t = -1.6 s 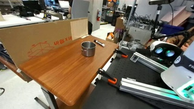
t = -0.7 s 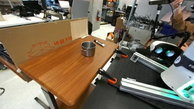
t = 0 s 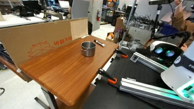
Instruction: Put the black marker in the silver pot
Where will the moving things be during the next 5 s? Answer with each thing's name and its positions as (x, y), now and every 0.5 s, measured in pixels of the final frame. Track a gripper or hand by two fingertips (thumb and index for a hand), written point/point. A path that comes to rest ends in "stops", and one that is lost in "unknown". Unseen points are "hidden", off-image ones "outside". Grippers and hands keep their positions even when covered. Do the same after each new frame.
human hand on the left: (178, 0)/(174, 0) (177, 1)/(173, 2) (175, 2)/(171, 3) (172, 9)/(169, 11) (171, 18)/(167, 21) (170, 27)/(166, 30) (171, 33)/(167, 35) (172, 39)/(167, 41) outside outside outside
gripper: outside outside outside outside (114, 10)/(109, 10) (105, 20)/(98, 21) (102, 28)/(95, 29) (101, 32)/(94, 35) (101, 35)/(94, 38) (100, 38)/(94, 42) (98, 40)/(94, 42)

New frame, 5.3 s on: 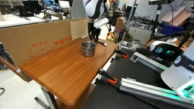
black and white marker: (101, 42) (101, 41) (98, 37) (96, 36) (95, 36) (93, 35) (91, 35) (89, 35) (88, 38) (87, 42) (86, 45)
human hand on the left: outside (173, 39)/(168, 41) (173, 28)/(168, 29) (177, 21)/(172, 23) (180, 15)/(176, 16) (179, 17)/(174, 18) (176, 20)/(172, 21) (174, 23)/(169, 24) (173, 26)/(168, 27) (172, 28)/(168, 30) (172, 28)/(167, 29)
gripper: (97, 40)/(96, 41) (97, 40)/(96, 41) (96, 35)/(94, 36) (92, 29)/(91, 30) (88, 30)/(86, 31) (81, 29)/(79, 29) (82, 28)/(80, 28) (82, 28)/(80, 29) (81, 32)/(79, 33) (81, 36)/(79, 37) (81, 34)/(75, 37)

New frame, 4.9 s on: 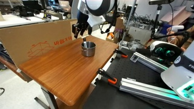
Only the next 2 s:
black and white marker: (85, 45) (87, 45) (89, 45) (87, 45) (89, 45)
human hand on the left: (172, 28)/(167, 29) (172, 27)/(167, 29) (175, 19)/(171, 20) (177, 12)/(172, 14) (174, 38)/(169, 40)
gripper: (81, 35)/(76, 37) (82, 33)/(74, 37) (83, 33)/(74, 37) (85, 28)/(76, 31) (87, 27)/(78, 29)

